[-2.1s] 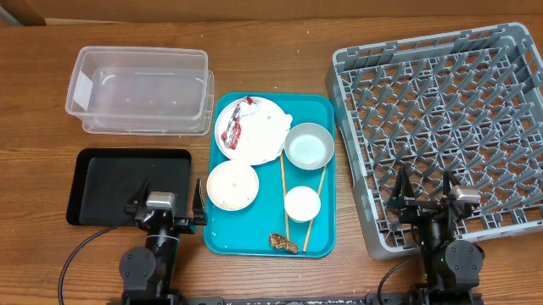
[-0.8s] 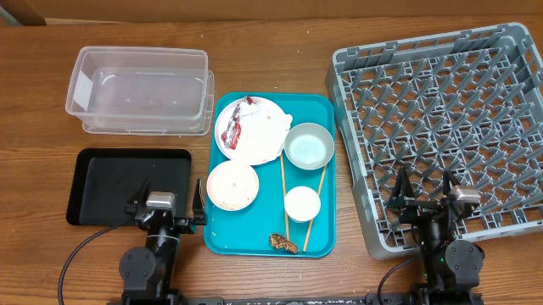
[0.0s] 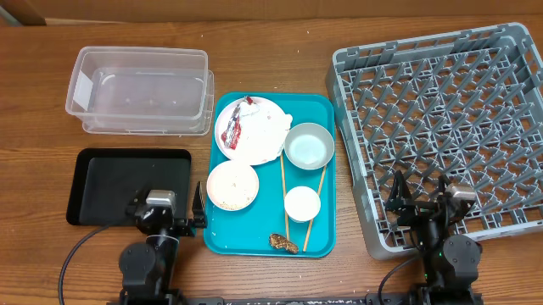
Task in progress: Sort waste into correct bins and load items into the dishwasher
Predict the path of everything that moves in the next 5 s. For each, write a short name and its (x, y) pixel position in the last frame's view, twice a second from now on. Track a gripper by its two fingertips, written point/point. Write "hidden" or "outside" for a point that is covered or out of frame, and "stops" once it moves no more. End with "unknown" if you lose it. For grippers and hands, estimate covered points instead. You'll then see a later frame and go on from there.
red wrapper: (234, 125) (234, 125) (234, 125) (235, 125) (237, 125) (240, 125) hidden (125, 101) (119, 99) (127, 104) (128, 105)
small crumpled white tissue: (249, 110) (249, 110) (249, 110) (249, 110) (249, 109) (247, 104) (207, 47) hidden (182, 99) (183, 101) hidden
white paper napkin: (264, 136) (264, 136) (264, 136) (264, 136) (264, 136) (264, 136) (264, 136) (264, 136) (264, 135) (263, 131) (225, 95)
robot's left gripper: (153, 181)/(198, 183) (148, 179)/(194, 180) (149, 172)/(196, 171) (198, 108)/(237, 114) (233, 116)/(252, 120) (241, 117)/(241, 117) (176, 66)/(180, 66) (198, 85)/(226, 88) (239, 126)/(265, 132) (254, 142)/(254, 142) (216, 88)/(216, 88)
robot's right gripper: (398, 173)/(439, 177) (409, 169)/(453, 178) (406, 167)/(451, 180) (405, 168)/(450, 181) (404, 170)/(450, 183) (404, 172)/(450, 185) (404, 172)/(450, 185) (404, 174)/(450, 188) stops

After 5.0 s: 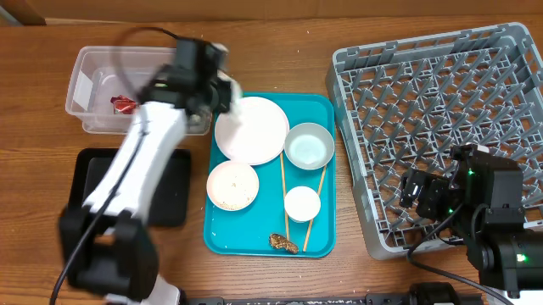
white paper napkin: (230, 97) (175, 84) (175, 102) stops
pink bowl: (232, 185) (232, 185) (232, 185) (232, 185) (232, 186) (229, 190) (219, 190) (177, 176) (172, 171) (171, 167) (163, 162)
white rice: (232, 190) (232, 190) (232, 190) (232, 190) (231, 191) (228, 195) (218, 195) (176, 181) (167, 186) (164, 192) (161, 192)
robot's left gripper: (222, 94)/(222, 94) (149, 82)/(165, 79) (194, 131)/(223, 132) (236, 184)/(259, 188) (246, 188)/(266, 191) (253, 198)/(255, 198) (249, 196)/(249, 197) (198, 170)/(198, 170) (180, 163)/(180, 163) (164, 160)/(164, 160) (159, 156)/(159, 156)

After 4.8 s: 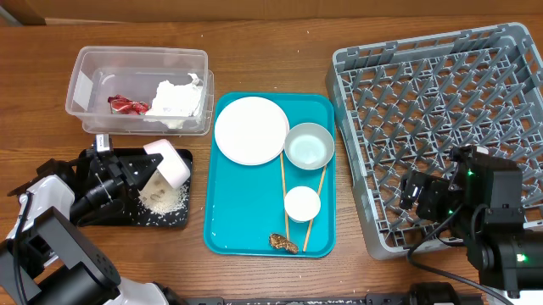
pink bowl: (167, 164) (158, 160) (160, 165) (202, 177) (241, 187) (247, 189) stops
white cup: (302, 204) (302, 204) (302, 204) (302, 204) (302, 204) (302, 204) (302, 204) (296, 189) (293, 125) (314, 132) (326, 137)
robot's left gripper: (161, 157)/(161, 156) (152, 156)/(152, 156) (154, 159)/(154, 159) (207, 165)/(207, 165) (261, 195)/(261, 195) (261, 177)/(281, 184) (279, 182)/(294, 188) (283, 199)/(283, 199) (271, 120)/(271, 120) (300, 132)/(300, 132) (316, 138)/(316, 138)
robot's right gripper: (404, 180)/(449, 193) (403, 180)/(449, 193) (404, 180)/(449, 193) (403, 180)/(449, 193) (404, 180)/(449, 193) (404, 180)/(449, 193) (404, 180)/(449, 193) (405, 179)/(452, 193) (363, 151)/(398, 152) (338, 163)/(336, 150) (340, 162)/(337, 151)

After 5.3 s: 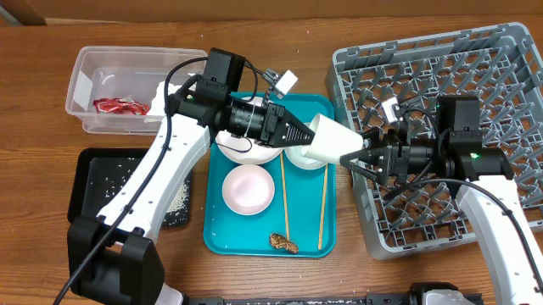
white cup: (333, 141) (333, 140) (341, 134) (423, 127) (502, 157) (511, 176) (507, 182) stops
robot's left gripper: (316, 138)/(316, 138) (316, 139)/(316, 139) (287, 153)/(305, 148) (204, 141)/(230, 134) (207, 142)/(232, 137) (207, 143)/(233, 138) (223, 153)/(250, 155) (248, 211)/(281, 220) (257, 237)/(288, 246) (262, 232)/(294, 242) (269, 238)/(293, 248)
robot's right gripper: (341, 162)/(337, 150) (340, 159)/(337, 147) (338, 146)/(344, 142) (421, 115)/(442, 127) (519, 163)/(540, 188) (508, 164)/(532, 193) (478, 146)/(506, 180) (433, 133)/(468, 158) stops

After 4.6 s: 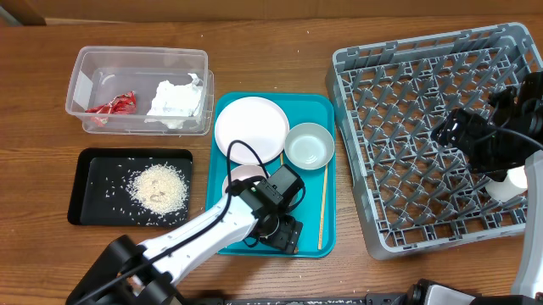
brown food scrap: (283, 243) (282, 247) (271, 252) hidden hidden hidden hidden hidden (124, 199) (118, 199) (114, 198)
robot's left gripper: (262, 233)/(293, 243) (274, 241)/(291, 248) (265, 252)/(283, 260) (270, 254)/(277, 257) (269, 235)/(275, 238) (220, 181)/(227, 182) (135, 173)/(140, 171) (120, 193)/(124, 190) (121, 204)/(132, 197) (147, 162)/(166, 154) (209, 165)/(230, 163)

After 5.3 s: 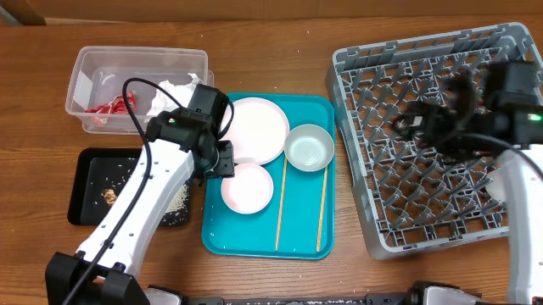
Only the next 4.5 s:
grey bowl: (309, 147) (309, 147) (305, 150) (301, 153) (301, 158) (339, 115) (384, 63) hidden hidden hidden
robot's left gripper: (203, 172)/(226, 169) (167, 179)/(192, 169) (160, 181)/(189, 168) (160, 181)/(190, 168) (160, 181)/(190, 168) (160, 181)/(190, 168) (154, 183)/(195, 164) (159, 169)/(200, 156) stops
robot's right gripper: (385, 126)/(421, 140) (310, 149)/(349, 153) (304, 157)/(336, 167) (315, 164)/(327, 168) (324, 169)/(324, 170) (359, 130)/(359, 130) (472, 63)/(472, 63) outside outside (529, 110)/(529, 110)

